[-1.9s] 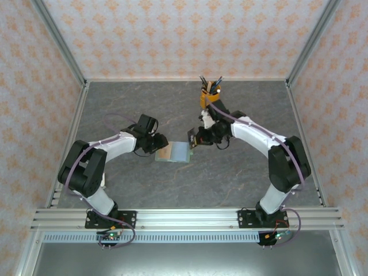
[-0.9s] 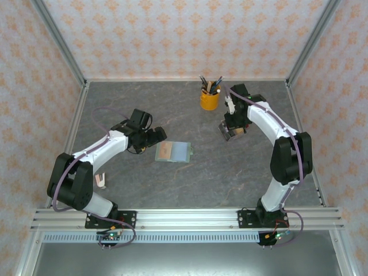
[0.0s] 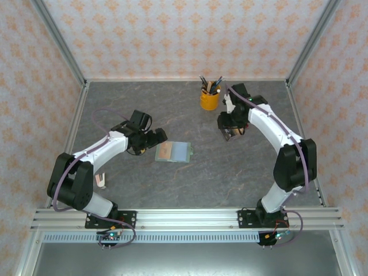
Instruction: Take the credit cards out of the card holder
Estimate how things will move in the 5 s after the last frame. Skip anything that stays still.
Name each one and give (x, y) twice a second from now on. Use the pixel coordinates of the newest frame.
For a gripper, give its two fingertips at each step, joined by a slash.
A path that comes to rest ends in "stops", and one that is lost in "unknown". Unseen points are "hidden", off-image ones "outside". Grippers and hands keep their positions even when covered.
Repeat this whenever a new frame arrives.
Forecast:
robot's left gripper: (146, 148)/(163, 139) (155, 151)/(168, 145) (157, 153)/(166, 149) (164, 152)/(168, 150) (168, 147)/(173, 145) (175, 147)/(178, 145) (177, 148)/(181, 145) (171, 151)/(176, 149) (164, 154)/(169, 152) (163, 155)/(167, 154) (163, 156)/(166, 155)
robot's right gripper: (221, 126)/(229, 126) (187, 145)/(196, 145) (179, 150)/(187, 151) (179, 150)/(186, 150) (182, 146)/(189, 147) (181, 142)/(188, 144) (183, 139)/(191, 143) (183, 138)/(190, 142) (182, 142)/(189, 145) (182, 145)/(188, 147) (182, 145)/(189, 147)

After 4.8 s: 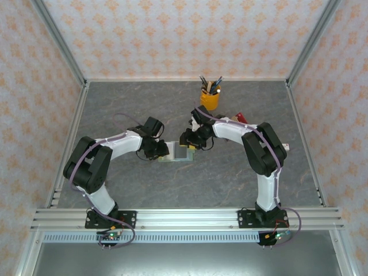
robot's left gripper: (163, 156)/(167, 155) (163, 156)/(166, 155) (163, 156)/(166, 155) (163, 156)/(166, 155) (163, 156)/(165, 155) (163, 156)/(164, 155) (161, 156)/(163, 155) (151, 156)/(154, 155) (160, 152)/(162, 151) (160, 158)/(162, 157) (160, 158)/(162, 157)
robot's right gripper: (181, 145)/(188, 147) (182, 145)/(189, 147) (183, 143)/(189, 145) (182, 147)/(187, 149) (180, 147)/(186, 148) (177, 144)/(183, 146) (169, 141)/(174, 143) (171, 144)/(176, 146) (183, 148)/(188, 149) (182, 152)/(187, 153) (176, 150)/(181, 151)

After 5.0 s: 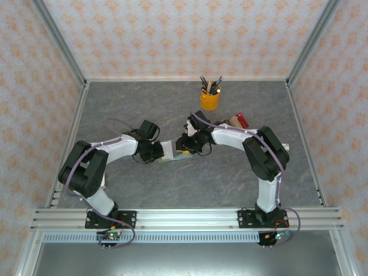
black credit card: (178, 147) (168, 150) (163, 151) stops
robot's left gripper: (160, 158)/(162, 157) (150, 158)/(152, 157) (152, 153)/(153, 152) (153, 156)/(153, 156) stops
robot's right gripper: (176, 150)/(181, 152) (162, 146)/(169, 148) (166, 146)/(170, 147) (168, 149)/(172, 150) (169, 148)/(173, 149) (167, 151)/(171, 151) (166, 151)/(170, 152) (165, 151)/(169, 151) (164, 152)/(168, 152) (164, 150)/(166, 151) (163, 150)/(165, 151)

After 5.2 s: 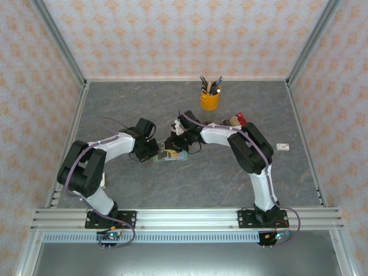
black credit card: (162, 150) (163, 150) (164, 151) (165, 150) (182, 144) (203, 138) (223, 132) (227, 131) (227, 131) hidden hidden
robot's left gripper: (155, 155)/(155, 155) (155, 155)/(155, 155) (157, 151)/(158, 151) (160, 152)/(161, 152) (160, 152)/(161, 152) (160, 152)/(161, 152) (150, 146)/(162, 141) (147, 149)/(162, 142) (147, 149)/(162, 142) (157, 148)/(168, 143) (167, 151)/(170, 149)
robot's right gripper: (164, 150)/(165, 151) (165, 149)/(167, 150) (168, 151)/(169, 151) (168, 150)/(169, 150) (171, 150)/(171, 150) (183, 144)/(183, 144) (228, 125)/(228, 125) (233, 126)/(234, 126) (231, 131)/(234, 130) (220, 125)/(227, 125) (181, 148)/(185, 148)

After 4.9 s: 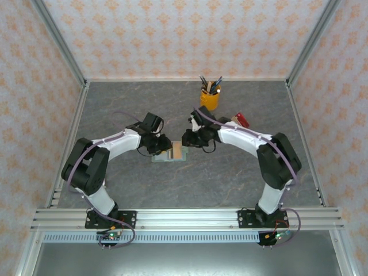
gold credit card: (175, 150) (177, 150) (177, 149) (177, 148) (172, 148) (166, 146) (163, 140) (172, 132) (173, 129) (224, 125) (237, 125)
robot's left gripper: (167, 150)/(170, 148) (167, 152)/(170, 150) (170, 150)/(173, 149) (172, 149)/(174, 147) (172, 147)/(172, 147) (161, 146)/(161, 146) (159, 140)/(159, 140) (166, 131)/(166, 131) (164, 131)/(164, 131) (140, 144)/(155, 135) (136, 146)/(154, 137)
robot's right gripper: (184, 144)/(188, 144) (178, 153)/(182, 154) (178, 154)/(182, 154) (179, 154)/(182, 155) (180, 154)/(183, 154) (179, 153)/(183, 154) (171, 135)/(180, 140) (167, 123)/(174, 133) (172, 128)/(173, 129) (223, 110)/(223, 110) (238, 119)/(238, 119)

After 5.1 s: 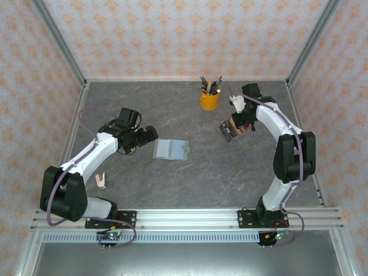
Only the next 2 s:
robot's left gripper: (136, 146)/(154, 137) (133, 146)/(151, 137) (108, 138)/(127, 128) (97, 139)/(118, 133) (101, 132)/(122, 128)
robot's right gripper: (238, 122)/(238, 122) (235, 122)/(241, 119) (254, 111)/(275, 114) (264, 133)/(284, 141) (256, 126)/(276, 133)

